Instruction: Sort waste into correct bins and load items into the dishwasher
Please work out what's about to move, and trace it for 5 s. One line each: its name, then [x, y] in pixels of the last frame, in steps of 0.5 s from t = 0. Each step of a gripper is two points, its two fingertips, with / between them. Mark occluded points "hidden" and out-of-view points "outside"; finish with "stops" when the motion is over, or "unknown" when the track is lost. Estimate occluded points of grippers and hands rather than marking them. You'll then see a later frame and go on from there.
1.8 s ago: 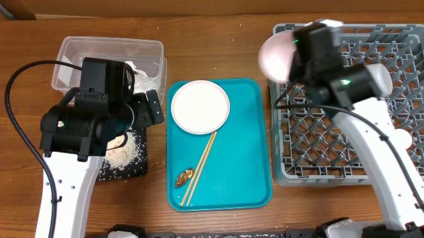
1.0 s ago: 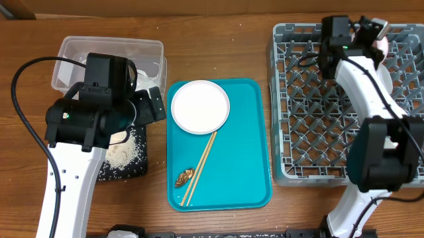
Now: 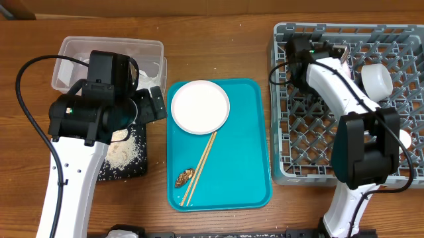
pink bowl: [336, 69] hidden hidden [324, 82] stops
wooden chopstick: [197, 169] [197, 169] [197, 169] [197, 169] [197, 169] [205, 174] [218, 169] [237, 164] [256, 163] stops
wooden chopstick: [201, 169] [201, 169] [201, 169] [201, 169] [201, 169] [212, 175] [223, 170] [240, 164] [260, 160] stops
robot's left gripper: [127, 114]/[162, 104] [126, 117]/[162, 107] [113, 122]/[149, 109] [101, 126]/[137, 108] stops
robot's right gripper: [340, 87]/[343, 88] [315, 85]/[327, 90] [233, 124]/[249, 126] [200, 155]/[215, 156] [204, 157]/[219, 159] [224, 157]/[235, 159] [235, 144]/[240, 145] [251, 125]/[257, 127] [256, 132]/[268, 132] [243, 159]/[254, 158] [247, 164]/[258, 164]

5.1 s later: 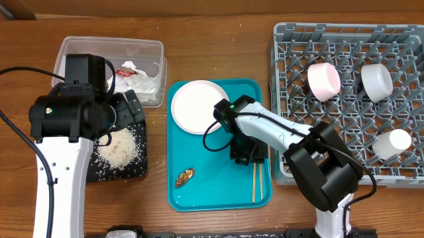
wooden chopstick: [254, 163] [246, 162] [249, 154] [269, 132] [289, 111] [286, 112] hidden hidden hidden hidden hidden
robot's right gripper: [248, 165]/[259, 165] [244, 167]/[248, 167] [237, 165]/[237, 165] [246, 152]/[246, 152] [292, 108]/[292, 108] [288, 115]/[295, 115] [268, 116]/[277, 115] [243, 146]/[254, 144] [252, 160]/[264, 159] [255, 163]/[257, 163] [258, 165]/[258, 165]

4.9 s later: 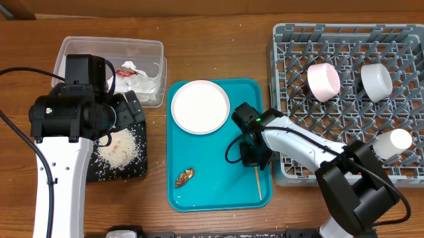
wooden chopstick: [255, 161] [256, 124] [278, 121] [292, 120] [286, 123] hidden hidden hidden hidden hidden hidden
robot's left gripper: [101, 128]/[137, 111] [110, 128]/[146, 114] [146, 152]/[181, 149] [162, 166]/[192, 167] [167, 167]/[191, 167] [173, 171]/[196, 175] [174, 178]/[191, 180] [177, 185]/[193, 185] [185, 186]/[187, 186] [175, 170]/[176, 170] [103, 141]/[104, 140]
robot's right gripper: [256, 164]/[257, 164] [259, 119]/[259, 119] [302, 111]/[302, 111] [292, 119]/[299, 118] [295, 111]/[305, 111] [321, 105]/[334, 108] stops

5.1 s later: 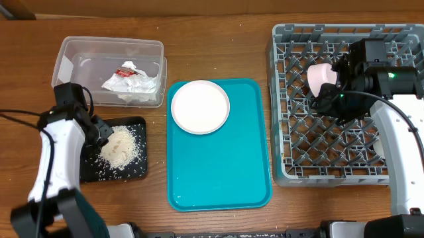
pale pink plate: [200, 107] [200, 107] [200, 107] [202, 115] [212, 117] [253, 85] [295, 53] [302, 60] [302, 66] stops
robot's left gripper: [100, 144]/[100, 144] [103, 158]/[110, 152] [101, 159]/[115, 147] [107, 145]/[122, 132] [115, 144]/[132, 132] [115, 144]/[132, 132] [115, 144]/[132, 132] [114, 145]/[134, 132] [111, 142]/[133, 128] [108, 136]/[130, 122] [108, 136]/[130, 122]
robot's right gripper: [316, 107]/[329, 110] [268, 84]/[279, 84] [230, 95]/[241, 93] [222, 113]/[233, 112] [233, 122]/[233, 122] [259, 84]/[259, 84] [337, 57]/[337, 57] [326, 70]/[329, 70] [324, 65]/[341, 70] [361, 67]/[361, 67] [322, 68]/[322, 68]

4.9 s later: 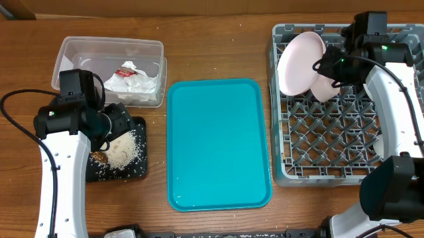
robot's left gripper: [108, 136]/[130, 122] [108, 136]/[130, 122] [116, 133]/[141, 123] [121, 157]/[148, 150] [109, 158]/[145, 148] stops
robot's right gripper: [325, 68]/[325, 68] [314, 67]/[316, 67] [307, 79]/[317, 81] [306, 103]/[317, 105] [306, 127]/[342, 125] [307, 139]/[343, 136] [309, 140]/[345, 138] [306, 145]/[344, 137] [297, 139]/[331, 130] stops

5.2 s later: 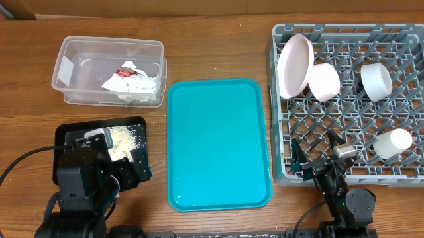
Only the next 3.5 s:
robot's left gripper: [109, 161]/[145, 150] [110, 143]/[146, 137] [116, 133]/[152, 136] [122, 139]/[157, 141] stops

